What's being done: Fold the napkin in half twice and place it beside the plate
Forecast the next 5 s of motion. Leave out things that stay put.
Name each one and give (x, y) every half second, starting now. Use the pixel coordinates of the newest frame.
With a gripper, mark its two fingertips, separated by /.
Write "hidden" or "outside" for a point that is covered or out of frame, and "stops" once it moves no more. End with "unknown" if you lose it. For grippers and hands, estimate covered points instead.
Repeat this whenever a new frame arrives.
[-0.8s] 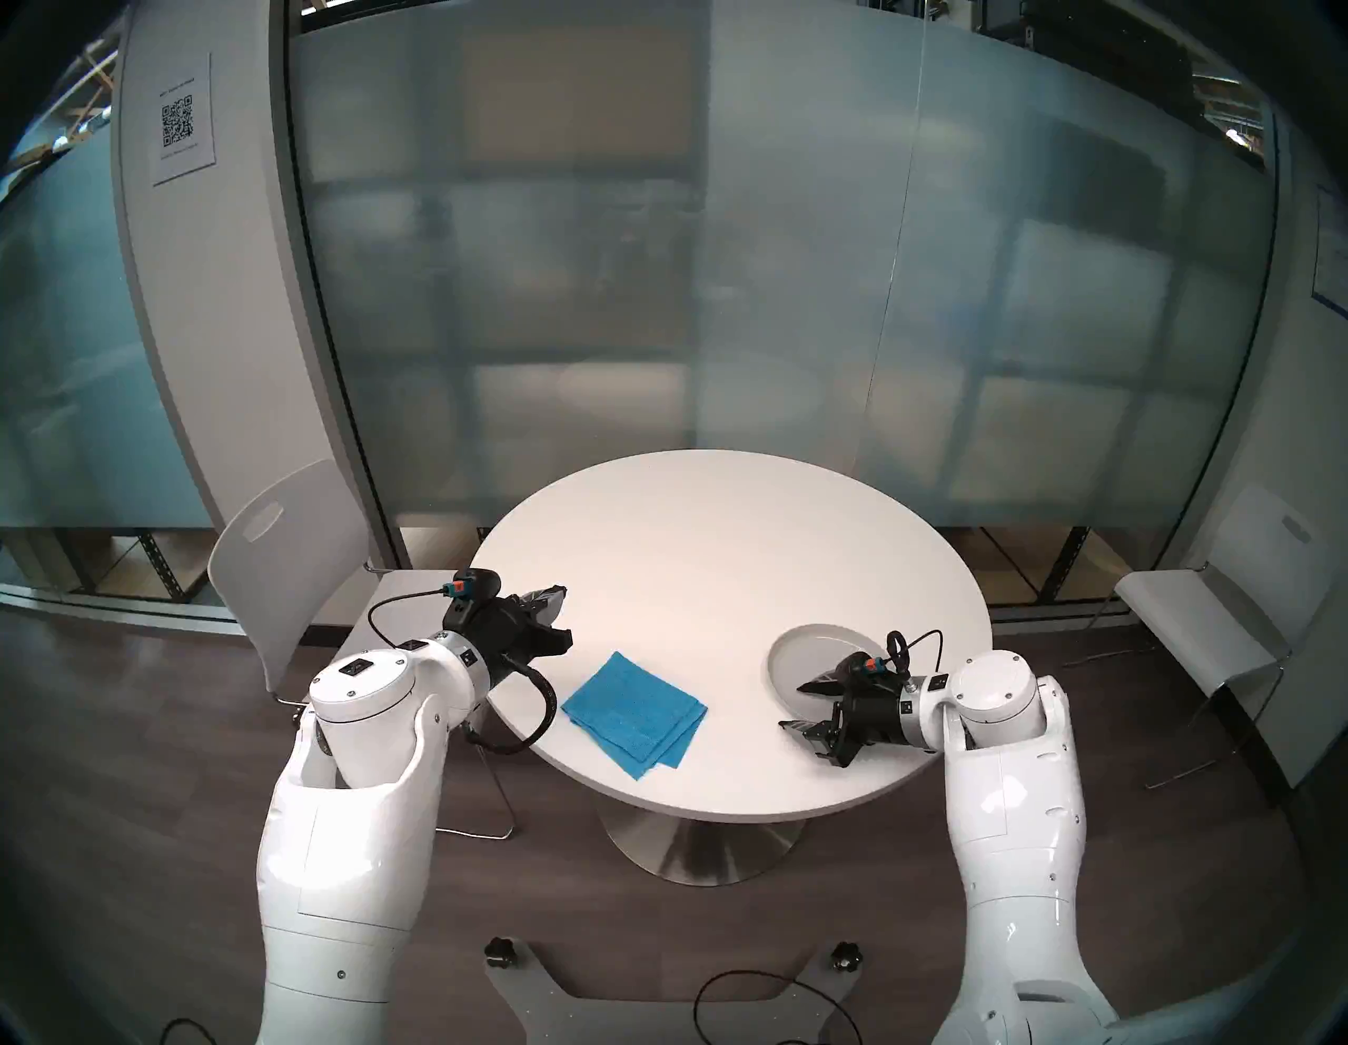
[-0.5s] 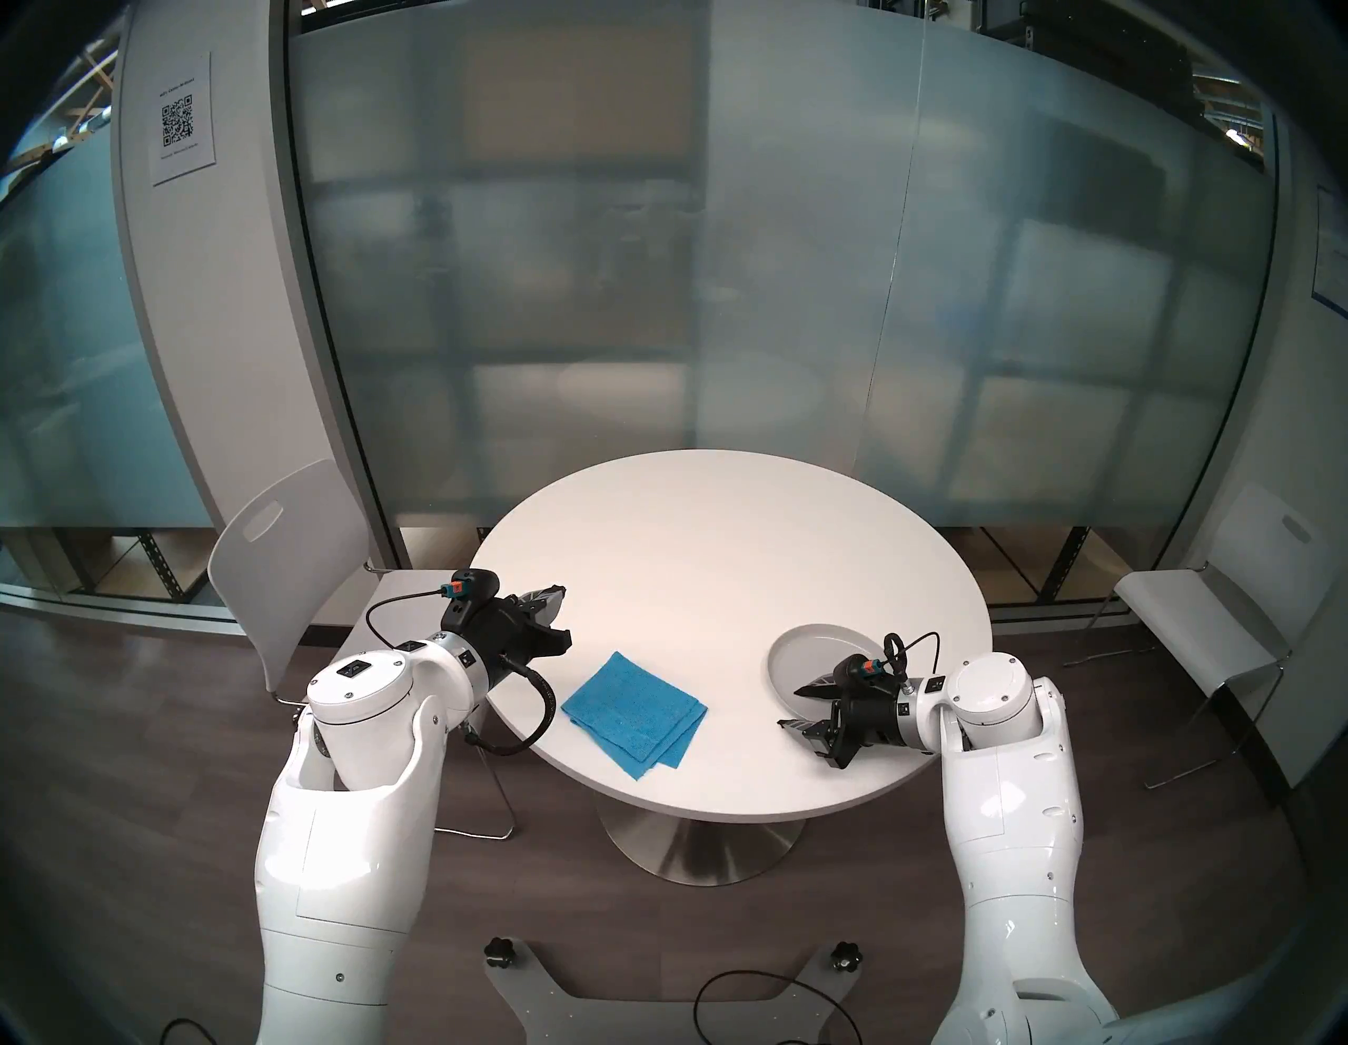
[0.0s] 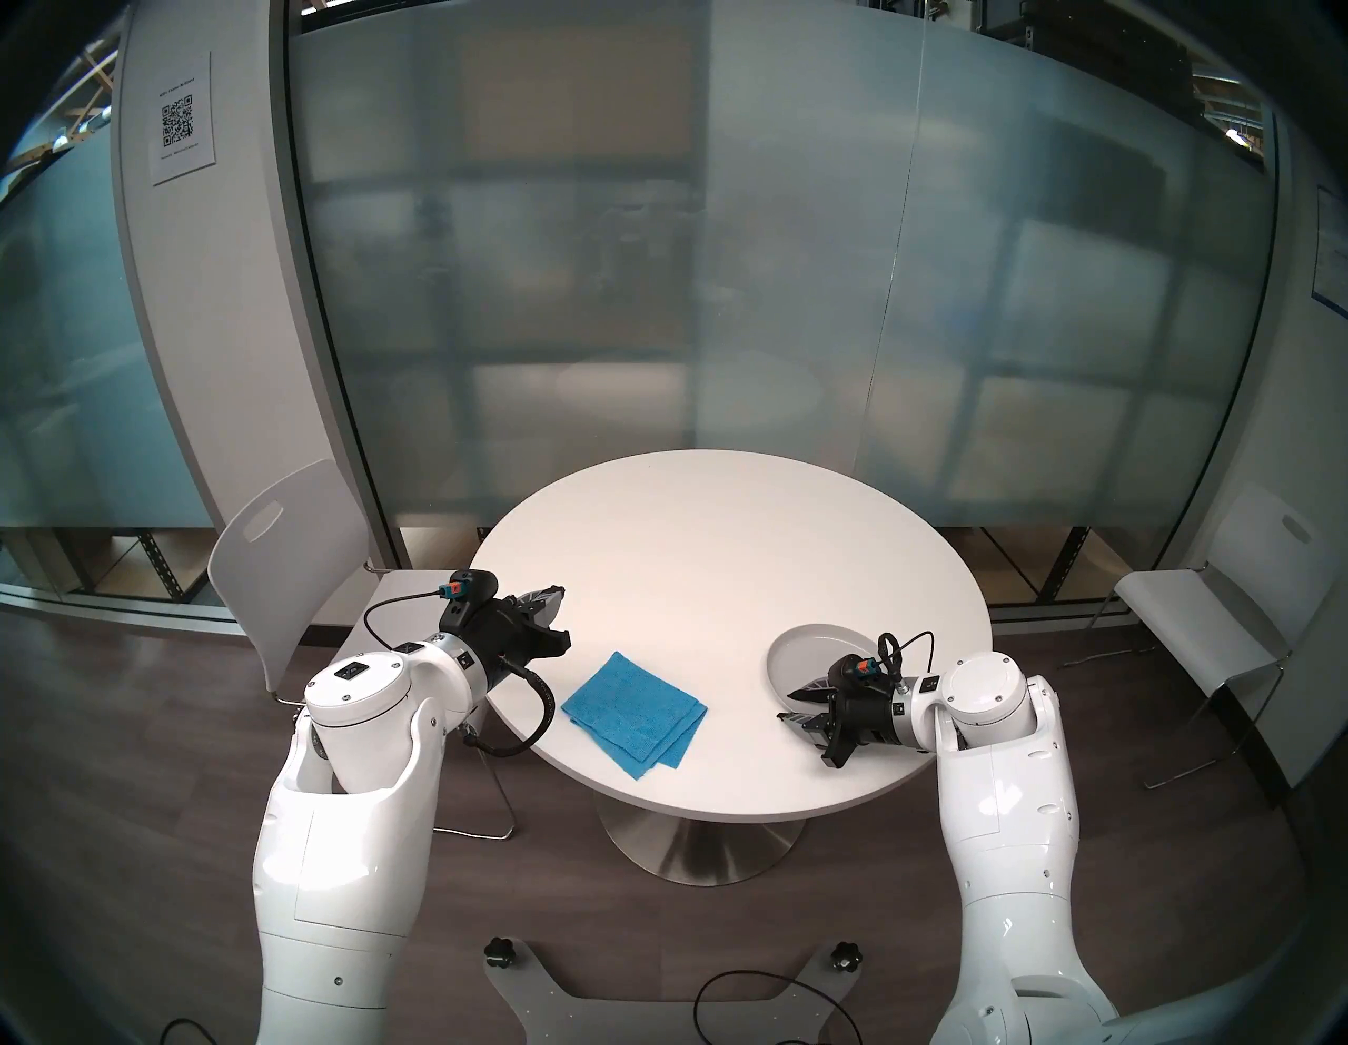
round grey plate: (830, 676) (826, 673) (822, 679) (811, 702) (806, 716) stops
robot's left gripper: (560, 588)/(562, 588) (561, 588)/(563, 588) (562, 588)/(564, 588) (564, 587)/(565, 587) (564, 586)/(566, 586) (565, 586)/(566, 586) (567, 586)/(569, 586) (566, 573)/(568, 573) (563, 544)/(565, 544) (552, 528)/(554, 528) (547, 530)/(549, 530)
robot's right gripper: (794, 692)/(780, 719) (793, 690)/(781, 714) (791, 704)/(782, 722) (780, 734)/(772, 753) (775, 758)/(767, 779) (776, 756)/(766, 780) (789, 730)/(771, 776) (831, 670)/(806, 713) (898, 615)/(860, 647) (914, 601)/(866, 626) (915, 606)/(865, 627)

